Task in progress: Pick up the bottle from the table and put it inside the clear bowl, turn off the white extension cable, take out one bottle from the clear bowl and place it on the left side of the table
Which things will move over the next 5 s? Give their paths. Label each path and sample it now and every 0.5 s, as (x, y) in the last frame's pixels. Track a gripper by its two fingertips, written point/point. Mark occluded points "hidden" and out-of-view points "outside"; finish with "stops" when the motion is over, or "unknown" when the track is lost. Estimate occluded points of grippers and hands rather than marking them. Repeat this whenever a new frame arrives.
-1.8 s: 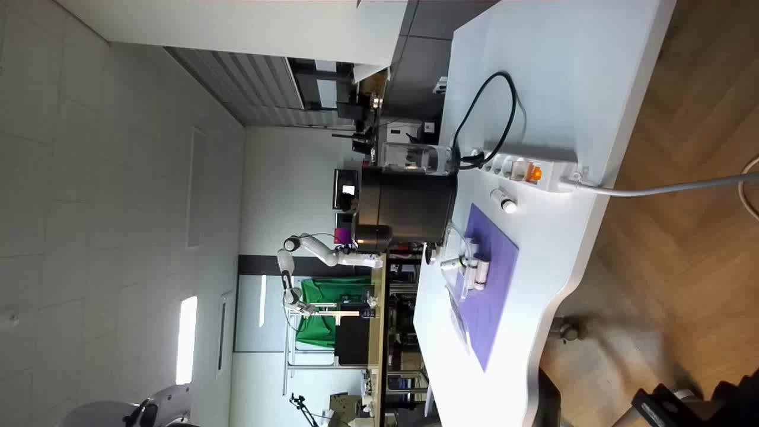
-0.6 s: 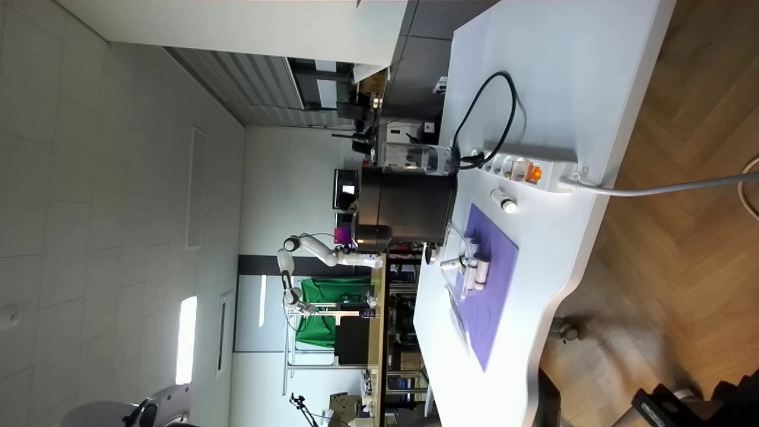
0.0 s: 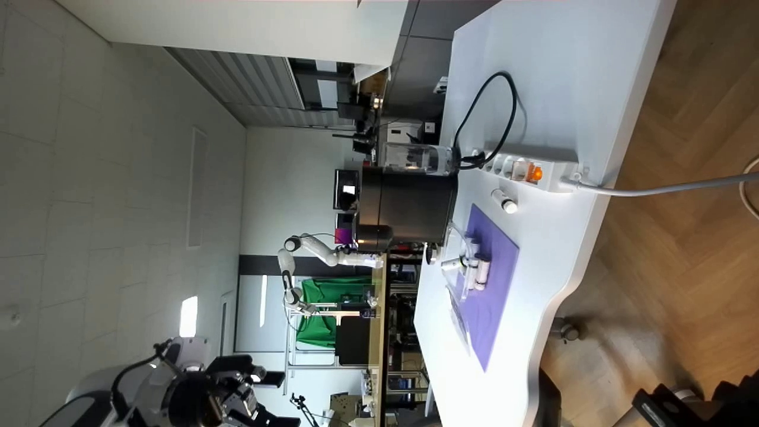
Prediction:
gripper: (282, 378)/(296, 422) (331, 280)/(337, 332) (339, 267)/(344, 317) (340, 264)/(345, 314) (387, 188)/(392, 233) (462, 163)/(457, 204) (488, 173)/(478, 212) (479, 172)/(472, 210) (462, 167)/(464, 207) (452, 184)/(457, 223) (478, 179)/(480, 221)

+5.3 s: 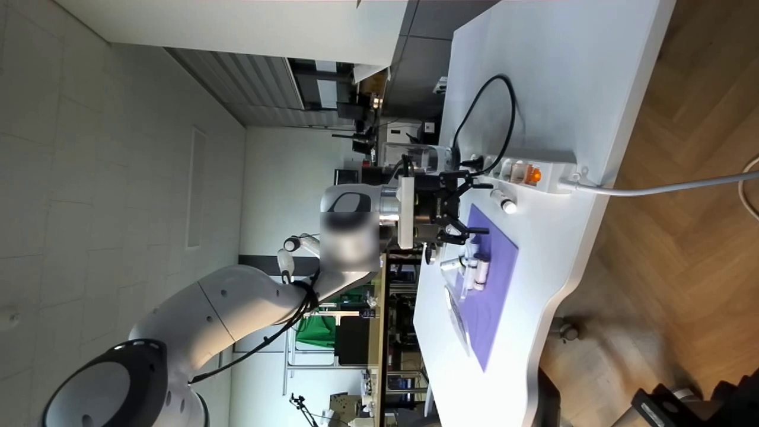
small white bottle with dark band: (504, 200) (504, 200) (504, 201) (502, 206) (480, 221) (454, 239) (427, 256) (452, 263) (471, 249) stops
gripper: (494, 187)/(490, 228) (502, 194)/(497, 235) (511, 197)/(506, 233) (512, 203)/(510, 217) (490, 201)/(489, 213) (435, 221)/(435, 232) (427, 251)/(426, 262) (458, 257)/(457, 268) (463, 244)/(461, 267) (428, 210)/(426, 248) (431, 139)/(430, 177)

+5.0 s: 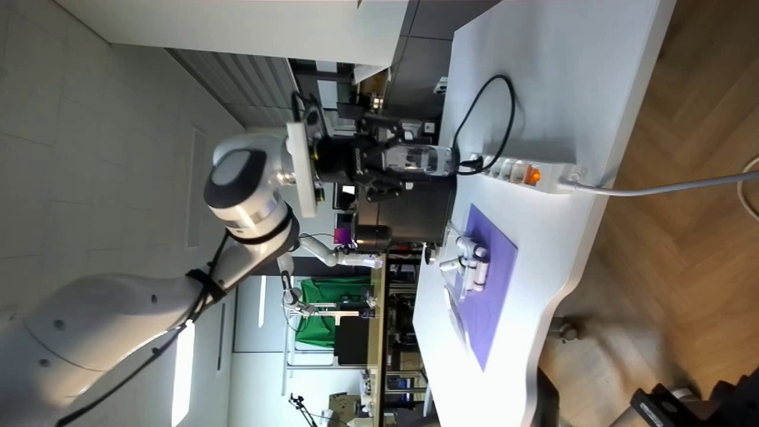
gripper: (431, 139)/(430, 177) (464, 137)/(463, 147) (472, 138)/(471, 139) (518, 137)/(518, 137) (535, 148)/(535, 149) (538, 164)/(538, 165) stops

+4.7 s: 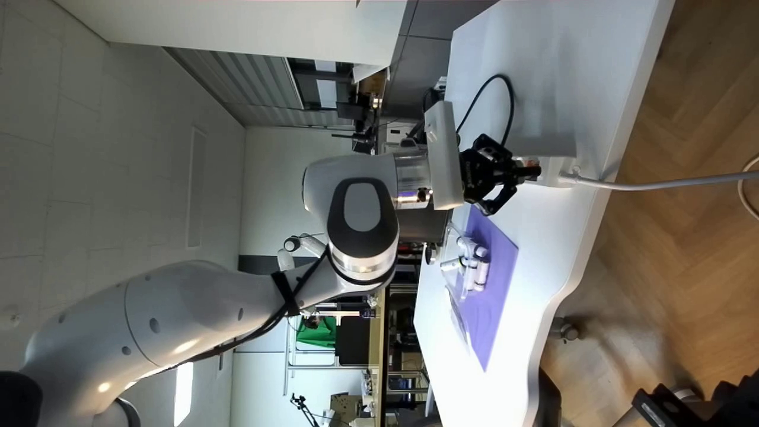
white power strip with orange switch: (525, 170) (522, 174) (520, 179) (518, 183) stops
gripper: (540, 170)/(540, 170) (535, 175)/(535, 176) (498, 204)/(498, 205) (463, 223)/(463, 223) (456, 251)/(456, 251) (451, 246)/(456, 256) (407, 233)/(422, 261) (405, 246)/(421, 284) (402, 245)/(419, 281) (410, 241)/(425, 275) (422, 236)/(434, 268)

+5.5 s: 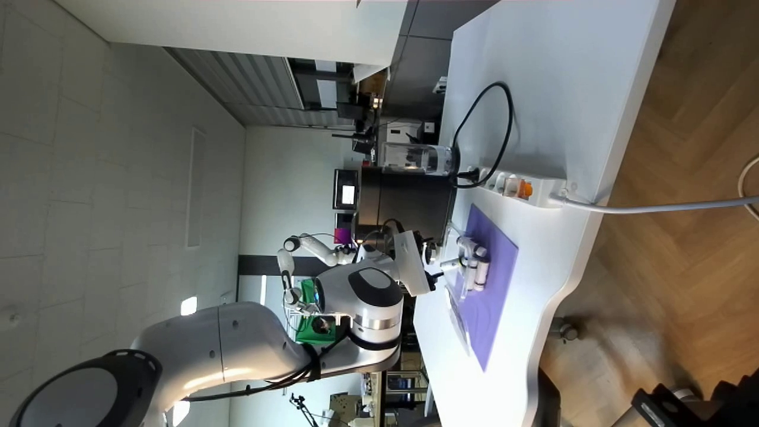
small bottle with white cap: (453, 264) (453, 264) (452, 263) (451, 262) (444, 266) (424, 283) (406, 300) (401, 315) (396, 331) (394, 339) (398, 340)
gripper: (431, 240)/(441, 271) (438, 238)/(446, 270) (446, 243)/(452, 268) (452, 254)/(454, 263) (442, 252)/(444, 261) (425, 264)/(427, 273) (405, 296)/(406, 305) (403, 310)/(402, 319) (397, 329)/(395, 338) stops

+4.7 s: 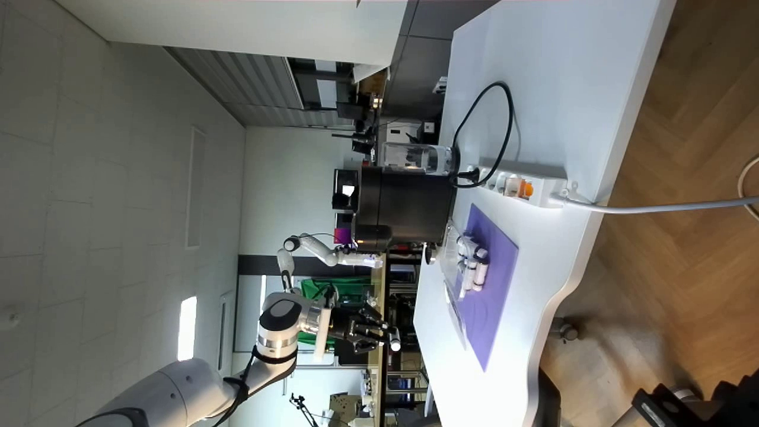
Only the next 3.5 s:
small bottle with white cap: (395, 339) (401, 341) (421, 344) (440, 347) (452, 351) stops
gripper: (396, 331)/(394, 340) (403, 333)/(401, 342) (423, 339)/(421, 347) (443, 342)/(441, 349) (453, 346)/(450, 353) (452, 346)/(448, 356) (448, 339)/(440, 361) (439, 342)/(432, 366)

